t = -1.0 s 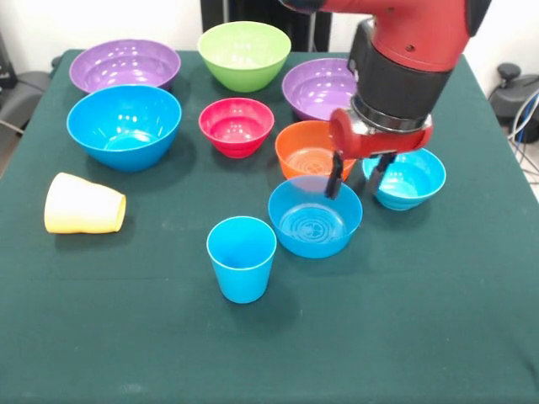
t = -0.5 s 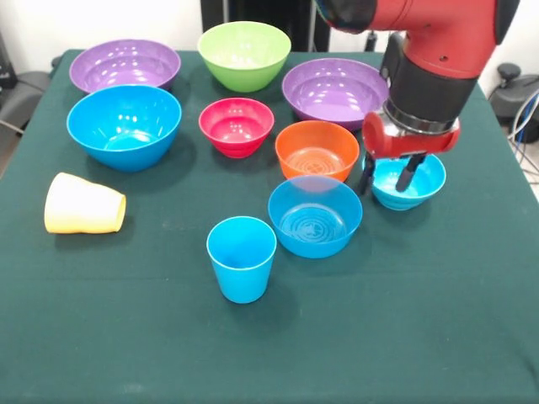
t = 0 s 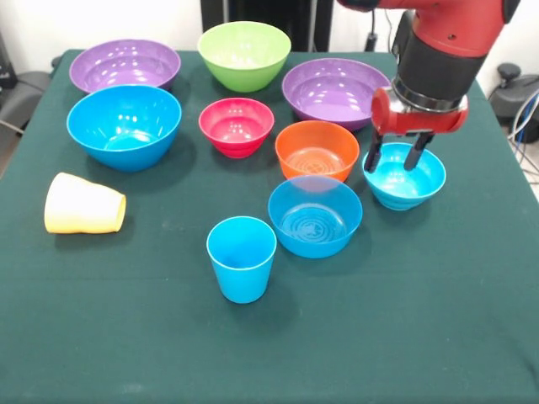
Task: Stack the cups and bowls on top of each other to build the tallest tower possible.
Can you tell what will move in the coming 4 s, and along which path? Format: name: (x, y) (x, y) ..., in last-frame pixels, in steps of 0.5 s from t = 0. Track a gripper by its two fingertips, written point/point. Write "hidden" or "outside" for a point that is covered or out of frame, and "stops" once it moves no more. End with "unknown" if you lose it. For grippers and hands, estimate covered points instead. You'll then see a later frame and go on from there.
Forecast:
small light blue bowl: (403, 176) (404, 175) (415, 167) (423, 160) (420, 163) (412, 170) (406, 176) stops
gripper: (408, 170)/(379, 171) (417, 153)/(389, 153) (434, 164)/(406, 163) (437, 167)/(411, 166) (436, 168)/(409, 167) (425, 171)/(396, 168) (415, 161)/(386, 157) (411, 161)/(381, 157) (423, 162)/(394, 159)

